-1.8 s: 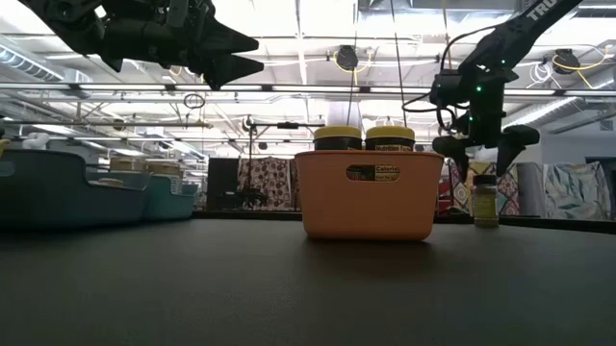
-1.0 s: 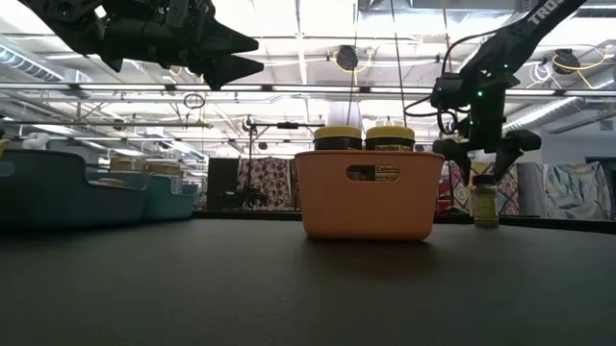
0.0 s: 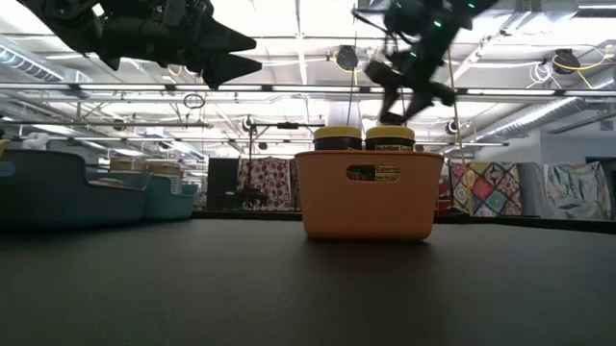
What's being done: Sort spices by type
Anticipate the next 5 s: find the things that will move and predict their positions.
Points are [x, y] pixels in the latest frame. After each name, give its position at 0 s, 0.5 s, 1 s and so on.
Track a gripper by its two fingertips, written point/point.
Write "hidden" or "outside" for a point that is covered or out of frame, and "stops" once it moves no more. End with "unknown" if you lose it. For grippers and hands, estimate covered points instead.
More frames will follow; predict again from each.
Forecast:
spice bottle with black cap and yellow label: [387, 141] [290, 149] [244, 179] [244, 191] [244, 191] [244, 191] [244, 191] [244, 191] [244, 191] [246, 190] [221, 127]
left gripper: [262, 65]/[256, 43] [232, 67]/[228, 46] [229, 69]/[225, 49] [229, 69]/[225, 49] [229, 71]/[226, 51] [231, 92]/[228, 73] [243, 136]/[245, 123] [249, 153]/[253, 144] [253, 167]/[258, 161] [254, 166]/[259, 161] [222, 100]/[235, 95]
right gripper: [381, 120]/[400, 122] [285, 124]/[302, 129] [236, 148]/[261, 154] [230, 150]/[257, 158] [242, 117]/[266, 130] [324, 101]/[344, 108] [392, 93]/[405, 112] [402, 105]/[412, 124] stops

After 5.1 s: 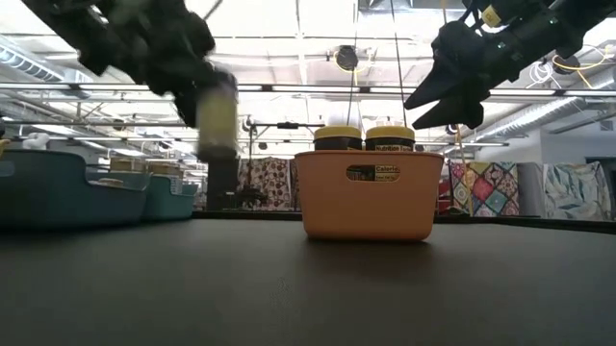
spice bottle with black cap and yellow label: [218, 117] [71, 16] hidden hidden hidden hidden hidden hidden hidden hidden hidden
left gripper: [218, 90]/[231, 85] [81, 8]/[100, 0] outside outside outside outside outside outside [203, 28]/[206, 21] [191, 35]/[192, 24] [170, 47]/[167, 30]
right gripper: [403, 107]/[413, 127] [399, 108]/[412, 131] [372, 86]/[385, 120] [367, 55]/[375, 95] [364, 35]/[370, 79] [365, 33]/[370, 77] [366, 33]/[371, 76] [366, 33]/[371, 75] [367, 34]/[370, 74] [388, 41]/[389, 70] [423, 53]/[421, 64]

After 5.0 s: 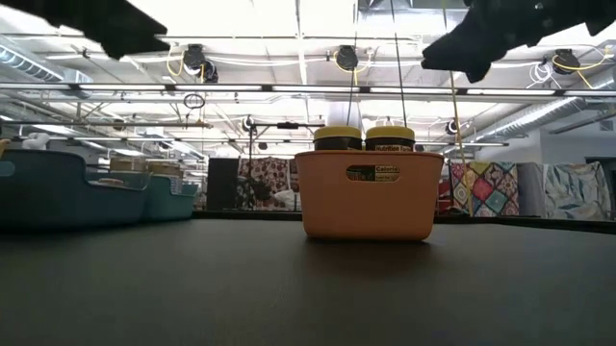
left gripper: [170, 47]/[167, 30] [175, 75]/[170, 55] [178, 82]/[170, 61] [179, 81]/[169, 60] [177, 104]/[168, 86] [175, 122]/[168, 108] stops
right gripper: [423, 53]/[421, 64] [436, 100]/[436, 106] [449, 129]/[450, 132] [462, 146]/[463, 149] [466, 154]/[467, 157] stops

